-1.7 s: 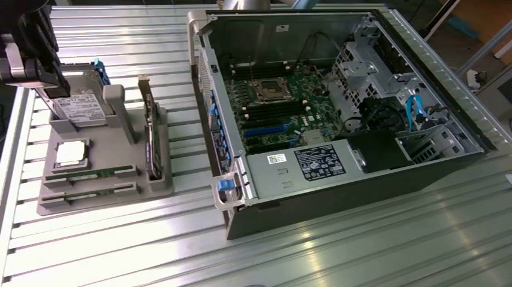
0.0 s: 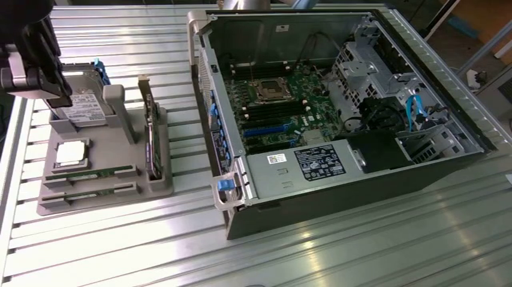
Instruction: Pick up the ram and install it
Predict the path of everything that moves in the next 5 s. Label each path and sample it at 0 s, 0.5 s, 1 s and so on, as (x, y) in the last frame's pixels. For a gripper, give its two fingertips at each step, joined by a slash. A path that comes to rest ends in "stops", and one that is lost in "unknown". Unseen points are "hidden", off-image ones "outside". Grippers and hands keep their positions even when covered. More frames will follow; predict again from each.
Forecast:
gripper: (64, 93)/(64, 102) (65, 98)/(66, 107) (66, 102)/(67, 111) (68, 107)/(68, 116) (70, 113)/(70, 122) (72, 117)/(72, 126) (76, 126)/(77, 134) (80, 131)/(80, 139) (83, 136)/(83, 144) stops

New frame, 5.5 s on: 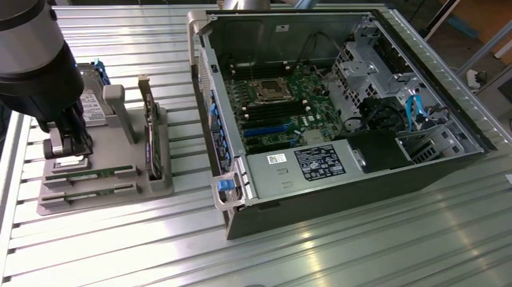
gripper: (84, 141)/(84, 149) (85, 144)/(85, 152) (86, 147)/(87, 155) (88, 151)/(89, 159) (90, 154)/(90, 162) (91, 157)/(92, 165) (92, 160)/(93, 169) (93, 161)/(93, 169) (93, 162)/(94, 170) (93, 166)/(93, 174) (93, 168)/(94, 176)

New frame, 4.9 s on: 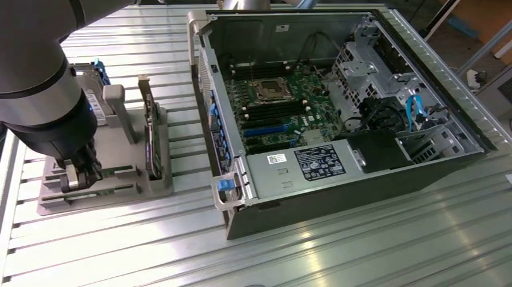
gripper: (93, 167)/(94, 175) (93, 168)/(94, 176) (93, 171)/(94, 179) (94, 174)/(94, 182) (95, 176)/(96, 184) (96, 178)/(97, 186) (97, 180)/(98, 188) (99, 182)/(100, 190) stops

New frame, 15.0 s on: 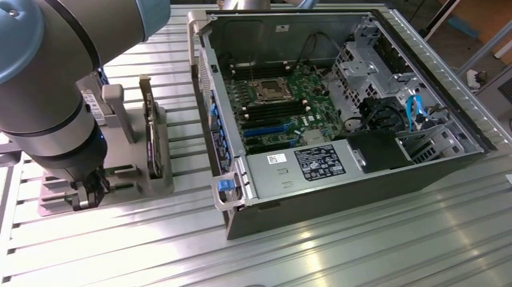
green RAM stick: (90, 193) (88, 192) (87, 192) (85, 191) (84, 190) (83, 188) (81, 187) (80, 185) (78, 183) (75, 181) (73, 180)
gripper: (101, 186)/(101, 187) (100, 185)/(100, 186) (99, 183)/(99, 185) (98, 182)/(98, 184) (97, 181)/(97, 183) (96, 180)/(96, 181) (95, 178)/(95, 180) (93, 176)/(93, 178) (92, 175)/(92, 176) (90, 173)/(90, 174) (89, 171)/(89, 172)

